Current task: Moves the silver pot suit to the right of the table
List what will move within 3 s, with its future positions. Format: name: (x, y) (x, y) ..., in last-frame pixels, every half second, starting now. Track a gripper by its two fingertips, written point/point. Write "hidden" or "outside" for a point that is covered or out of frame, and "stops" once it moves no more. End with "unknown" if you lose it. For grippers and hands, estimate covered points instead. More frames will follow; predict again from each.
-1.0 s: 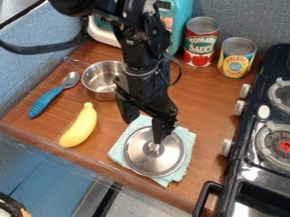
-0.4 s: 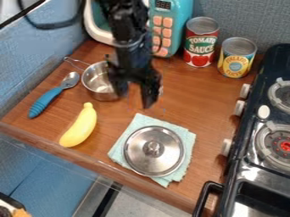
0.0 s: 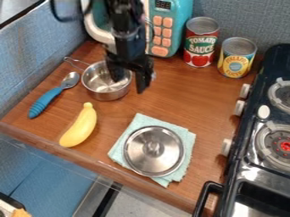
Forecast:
small silver pot: (106, 80) (105, 82) (105, 83) (131, 77) (169, 87) (178, 90) (184, 91)
black robot gripper: (117, 82)/(140, 92) (118, 87)/(132, 94) (120, 92)/(125, 95) (149, 82)/(154, 86) (188, 95)/(193, 98) (197, 100)/(205, 104) (203, 103)/(211, 108)

